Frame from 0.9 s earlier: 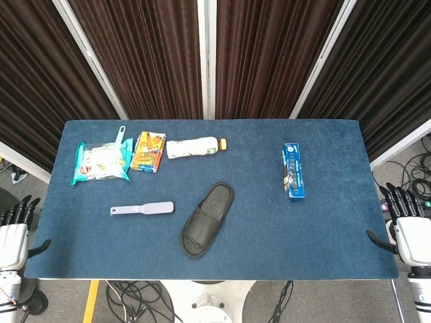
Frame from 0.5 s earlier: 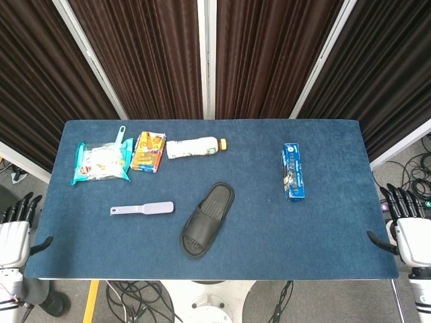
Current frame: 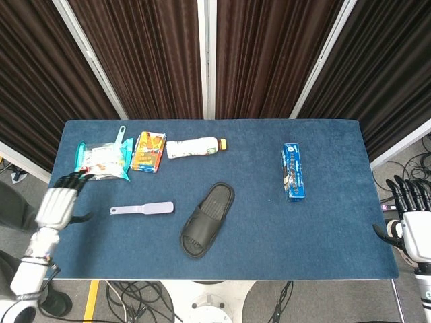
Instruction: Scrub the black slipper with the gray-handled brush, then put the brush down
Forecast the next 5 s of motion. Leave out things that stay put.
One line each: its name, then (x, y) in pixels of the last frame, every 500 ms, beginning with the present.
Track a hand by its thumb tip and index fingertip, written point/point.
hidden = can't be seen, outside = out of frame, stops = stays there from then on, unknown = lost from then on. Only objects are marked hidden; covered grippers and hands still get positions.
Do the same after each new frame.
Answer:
gray-handled brush: (143, 209) (143, 209) (143, 209) (144, 209) (145, 210) (147, 206) (148, 205) (158, 222) (173, 233) (180, 226) (182, 222)
left robot hand: (92, 215)/(94, 176) (116, 219)/(121, 191) (130, 222)/(135, 201) (133, 226)/(137, 205) (136, 231)/(139, 210) (137, 224)/(140, 207) (139, 219)/(143, 203) (147, 232)/(154, 217) (160, 240)/(169, 227) (166, 233)/(175, 220) (169, 227)/(178, 215)
right robot hand: (374, 224)/(387, 180) (376, 227)/(390, 182) (379, 229)/(393, 184) (380, 230)/(394, 185) (380, 230)/(394, 185) (376, 231)/(389, 186) (330, 226)/(325, 183) (268, 216)/(244, 184) (231, 211)/(200, 190) (227, 209)/(198, 190) (226, 210)/(201, 192)

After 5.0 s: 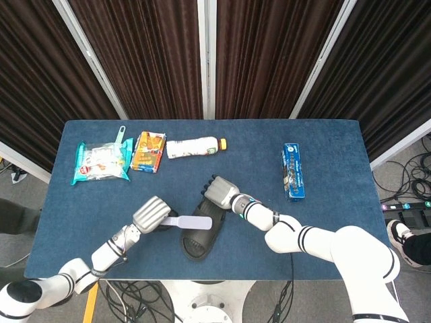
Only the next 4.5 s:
gray-handled brush: (182, 222) (182, 235) (181, 225) (182, 223) (181, 233) (182, 225) (173, 230) (159, 215) (146, 206) (150, 217)
left robot hand: (169, 227)/(178, 215) (170, 240)/(180, 229) (169, 229)/(179, 217) (171, 227)/(181, 215) (172, 240)/(180, 227) (173, 234)/(180, 220) (166, 239)/(171, 225) (151, 226)/(155, 209) (134, 217)/(141, 189) (124, 218)/(131, 173)
right robot hand: (226, 210)/(201, 192) (227, 210)/(202, 192) (227, 210)/(202, 192) (227, 209)/(203, 191) (229, 209)/(203, 191) (229, 209)/(203, 190) (229, 209)/(203, 189) (237, 206)/(206, 180) (270, 193)/(246, 155) (309, 196)/(296, 152)

